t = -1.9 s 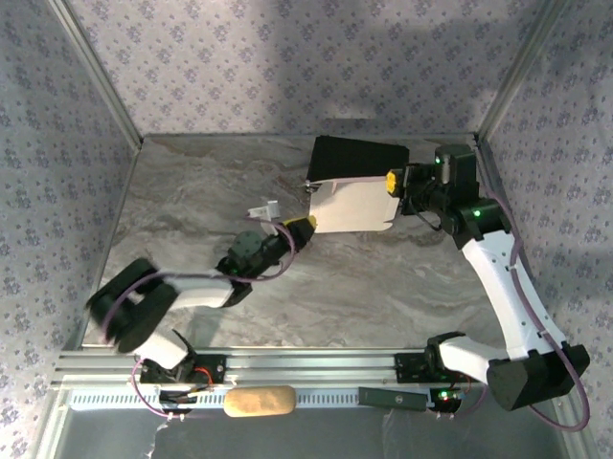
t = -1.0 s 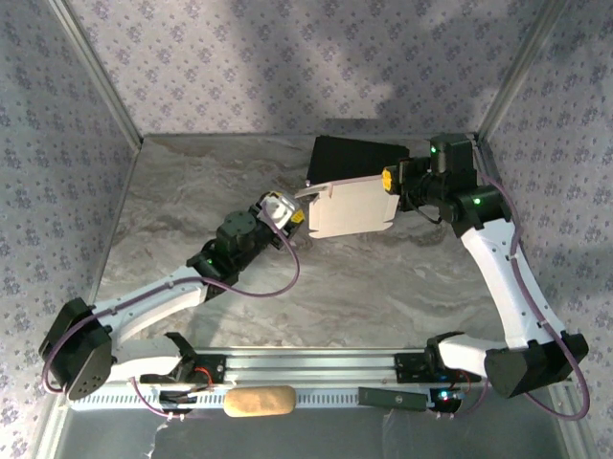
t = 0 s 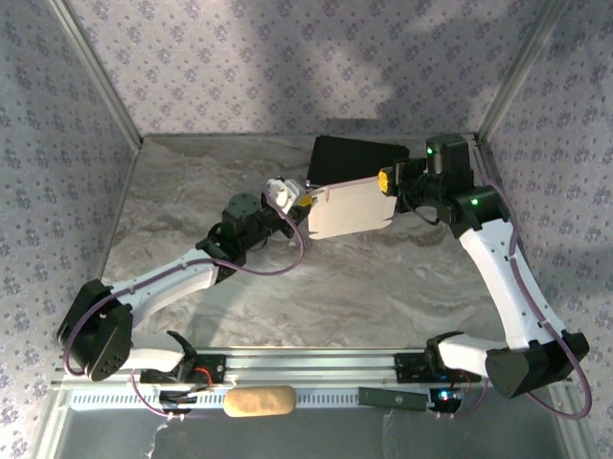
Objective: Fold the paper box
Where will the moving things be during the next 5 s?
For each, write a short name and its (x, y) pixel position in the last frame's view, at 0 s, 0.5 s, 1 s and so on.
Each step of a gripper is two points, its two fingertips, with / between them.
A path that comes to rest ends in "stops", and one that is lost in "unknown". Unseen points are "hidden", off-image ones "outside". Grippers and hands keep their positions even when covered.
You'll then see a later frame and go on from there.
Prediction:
pink and white paper box: (350, 206) (363, 206) (357, 233) (330, 249) (328, 249) (330, 249) (331, 249) (332, 249) (334, 253) (337, 260) (339, 264)
robot's left gripper: (305, 193)/(311, 198) (315, 201)/(315, 201) (302, 220)/(303, 220) (279, 213)/(279, 213) (278, 215)/(279, 215) (279, 223)/(284, 222) (279, 224)/(286, 222) (283, 226)/(293, 224) (286, 230)/(299, 228) (282, 232)/(298, 230) (283, 239)/(299, 238)
robot's right gripper: (380, 178)/(380, 179) (388, 171)/(388, 171) (373, 185)/(373, 186) (345, 195)/(345, 195) (339, 202)/(339, 203) (338, 208)/(338, 209) (338, 206)/(338, 207) (338, 206)/(339, 206) (340, 205)/(340, 206) (340, 211)/(340, 211) (341, 211)/(341, 212)

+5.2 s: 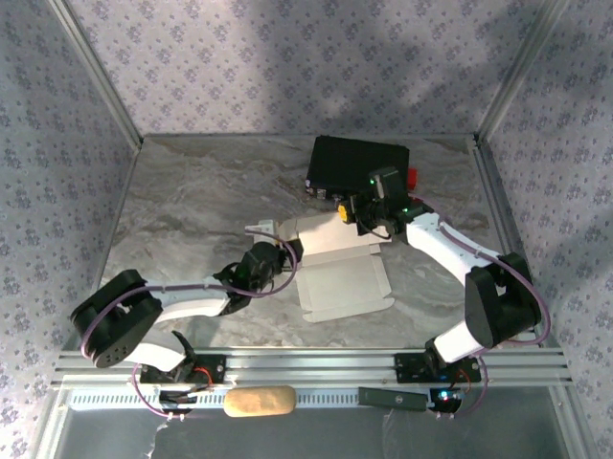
pink and white paper box: (339, 264) (340, 263) (341, 261) (339, 256) (335, 249) (336, 246) (341, 246) (344, 248) (347, 250) stops
robot's left gripper: (282, 242)/(297, 241) (285, 246)/(298, 245) (292, 245)/(306, 245) (297, 242)/(311, 241) (291, 235)/(309, 236) (249, 227)/(261, 226) (263, 245)/(269, 245) (282, 246)/(289, 249) (281, 248)/(289, 252) (283, 251)/(291, 255) (289, 259)/(297, 265)

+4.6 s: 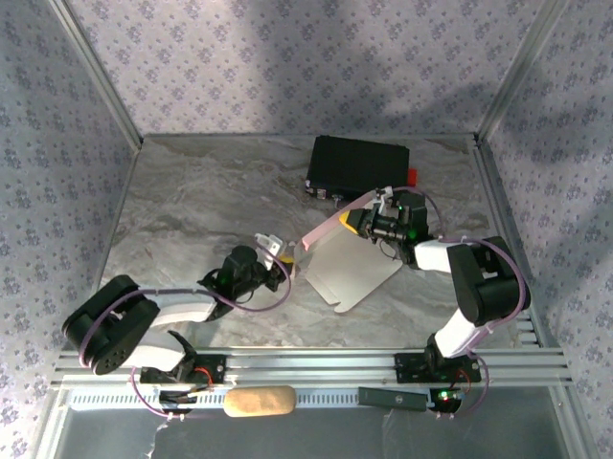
robot's left gripper: (285, 256)/(292, 261) (292, 258)/(299, 264) (300, 253)/(309, 261) (301, 250)/(312, 259) (301, 248)/(313, 256) (301, 245)/(311, 250) (303, 243)/(310, 246) (301, 238)/(309, 241) (306, 235)/(306, 235) (304, 234)/(304, 234) (301, 231)/(306, 232)

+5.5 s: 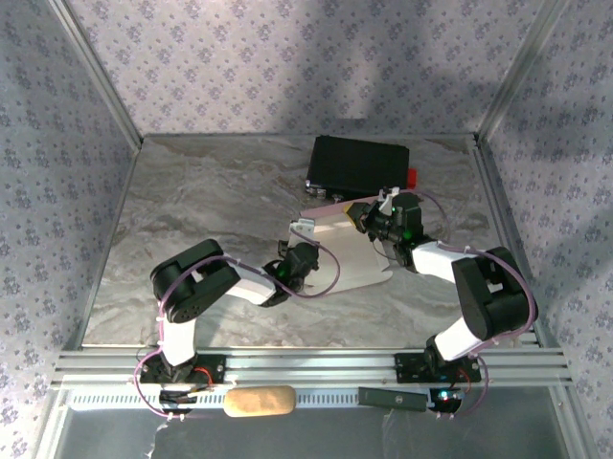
pink and white paper box: (344, 245) (341, 245) (336, 242) (332, 240) (329, 244) (325, 248) (324, 248) (324, 246) (324, 241) stops
robot's left gripper: (302, 229)/(302, 229) (300, 230)/(301, 230) (295, 225)/(302, 226) (296, 222)/(296, 222) (288, 235)/(288, 235) (283, 230)/(288, 231) (281, 227)/(286, 227) stops
robot's right gripper: (344, 211)/(344, 212) (343, 214)/(343, 214) (341, 216)/(341, 216) (338, 211)/(339, 212) (331, 219)/(332, 219) (325, 213)/(325, 213) (325, 211)/(325, 211) (327, 209)/(327, 210) (327, 208)/(327, 208) (331, 195)/(337, 215) (326, 191)/(330, 210)

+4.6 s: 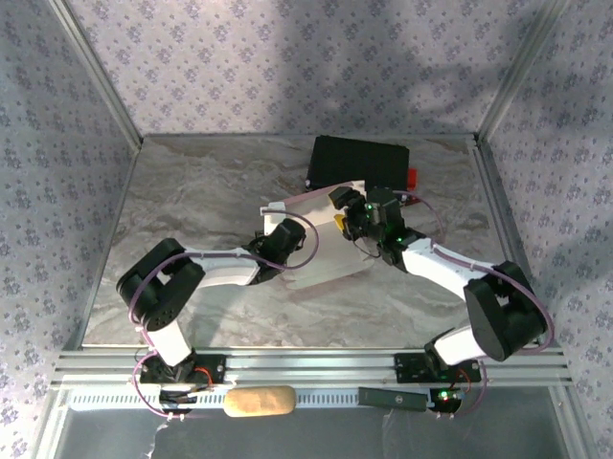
robot's right gripper: (330, 196)/(336, 216) (328, 189)/(332, 207) (331, 190)/(331, 196) (332, 190)/(332, 191) (333, 191)/(333, 191) (333, 190)/(333, 191) (334, 190)/(334, 191) (332, 192)/(332, 192) (332, 193)/(332, 193) (332, 192)/(332, 193) (339, 184)/(343, 205)

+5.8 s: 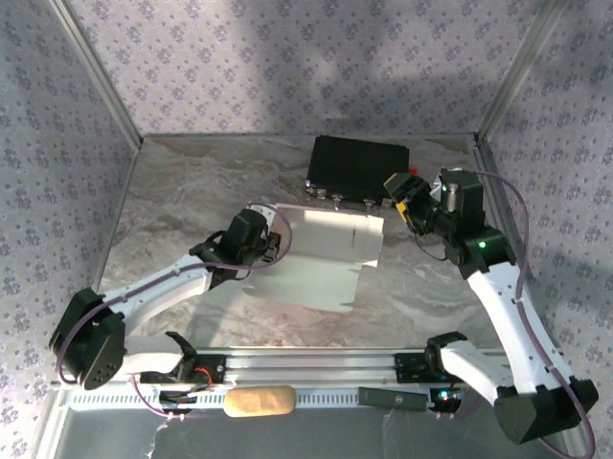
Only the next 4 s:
pink and white paper box: (316, 256) (314, 270) (304, 252) (302, 248) (303, 249) (305, 251) stops
robot's right gripper: (388, 184)/(398, 204) (390, 194)/(403, 211) (382, 222)/(397, 234) (366, 233)/(381, 237) (357, 235)/(370, 234) (358, 235)/(359, 235) (356, 236)/(357, 236) (354, 237)/(355, 237) (356, 236)/(371, 234)

